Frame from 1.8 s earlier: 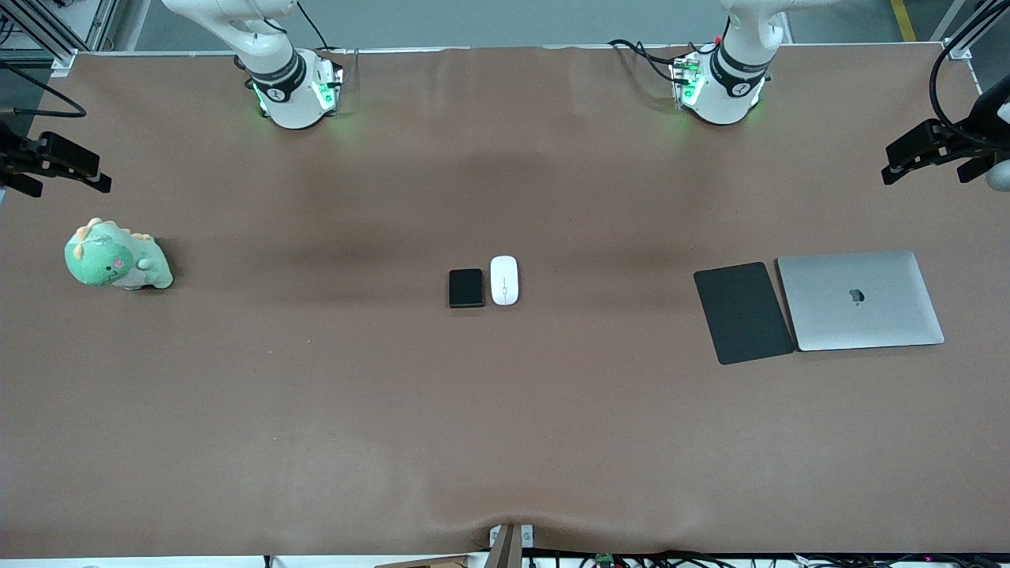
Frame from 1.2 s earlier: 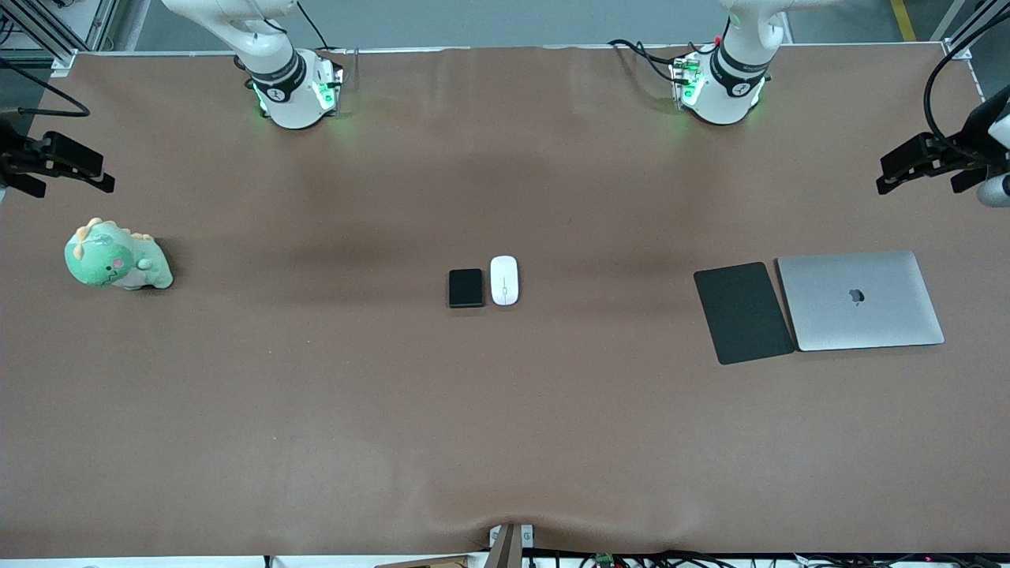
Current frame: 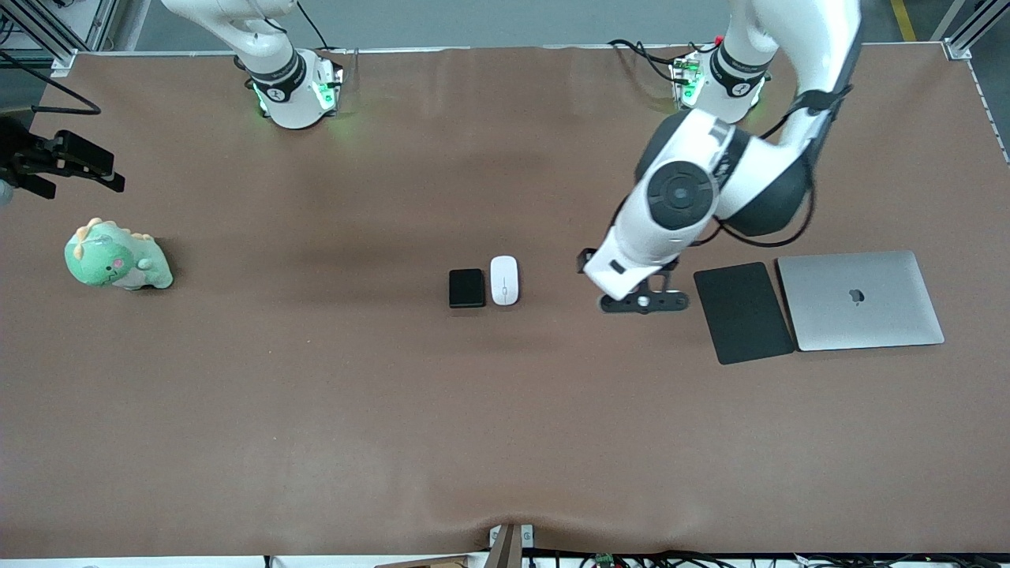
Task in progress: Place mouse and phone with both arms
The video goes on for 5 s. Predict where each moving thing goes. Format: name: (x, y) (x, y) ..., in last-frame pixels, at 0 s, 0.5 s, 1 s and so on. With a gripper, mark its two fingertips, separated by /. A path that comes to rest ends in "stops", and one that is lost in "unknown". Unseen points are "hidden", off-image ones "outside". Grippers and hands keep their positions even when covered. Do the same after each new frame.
white computer mouse: (503, 279) (503, 279) (503, 279) (503, 279) (503, 279) (503, 279) (503, 279) (504, 280) hidden (690, 306) (710, 305)
robot's left gripper: (595, 272)/(645, 271) (537, 277)/(583, 272) (506, 274)/(549, 270) (492, 273)/(533, 270) (487, 277)/(527, 273) (486, 277)/(524, 273) (488, 278)/(523, 275) (492, 279)/(517, 277) (514, 288)/(541, 284) (627, 305)/(658, 301) (707, 304)/(736, 299)
robot's right gripper: (57, 192)/(121, 186) (57, 192)/(121, 186) (57, 192)/(121, 186) (59, 192)/(123, 186) (60, 194)/(124, 187) (115, 230)/(173, 221) (147, 247)/(203, 236) (222, 302)/(274, 296) (306, 312)/(355, 306) (387, 304)/(432, 298) (439, 298)/(481, 296)

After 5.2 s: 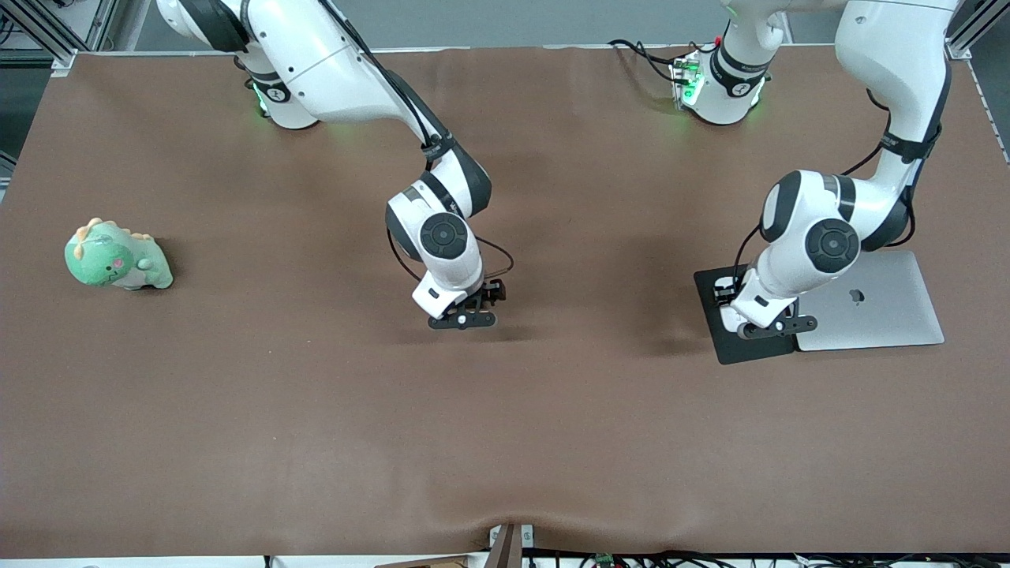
small black folded phone: (466, 287) (466, 287) (466, 287) (465, 287) (451, 290) (382, 294) (298, 297) (214, 301) (196, 298) stops
robot's left gripper: (718, 304)/(746, 300) (734, 304)/(761, 302) (738, 307)/(763, 305) (734, 307)/(760, 305) (733, 314)/(773, 311) (785, 310)/(835, 306) (847, 289)/(907, 281) (881, 223)/(951, 213) (914, 181)/(989, 167) (902, 225)/(973, 213) (902, 225)/(973, 214)
robot's right gripper: (450, 304)/(490, 302) (450, 305)/(490, 303) (445, 302)/(485, 300) (447, 301)/(481, 300) (436, 302)/(470, 303) (351, 308)/(390, 313) (197, 317)/(233, 320) (175, 316)/(208, 316) (179, 307)/(210, 308) (175, 302)/(206, 302) (172, 301)/(210, 302)

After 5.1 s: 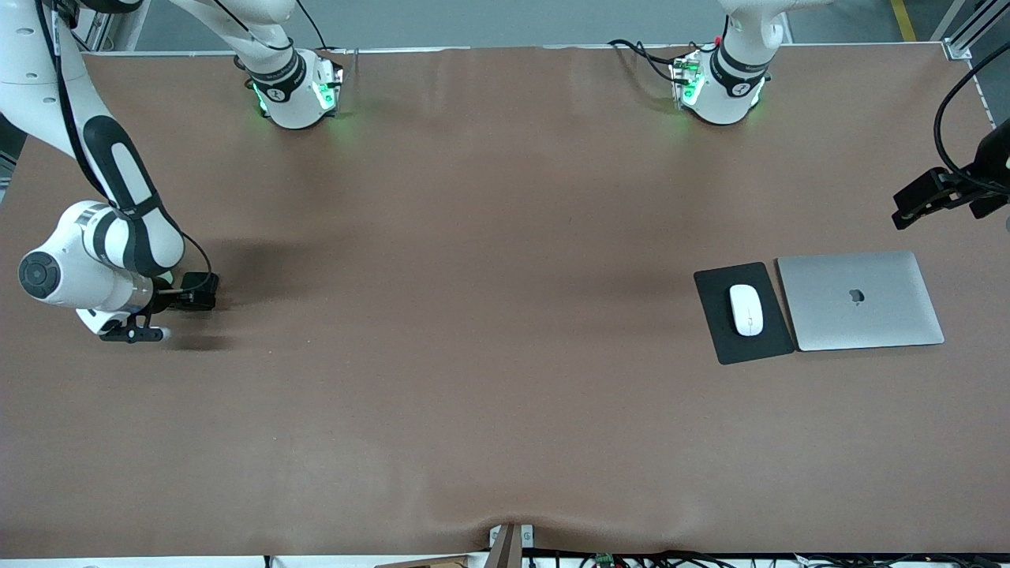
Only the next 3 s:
robot's left gripper: (899, 223)/(971, 213) (892, 193)/(968, 183) (885, 178)/(959, 168) (872, 181)/(941, 172) (866, 181)/(936, 178) (857, 183)/(927, 178) (858, 183)/(927, 178)
robot's right gripper: (172, 303)/(209, 303) (150, 322)/(193, 319) (151, 295)/(201, 292) (94, 233)/(157, 228) (71, 193)/(136, 186) (58, 194)/(122, 190) (54, 193)/(119, 189)

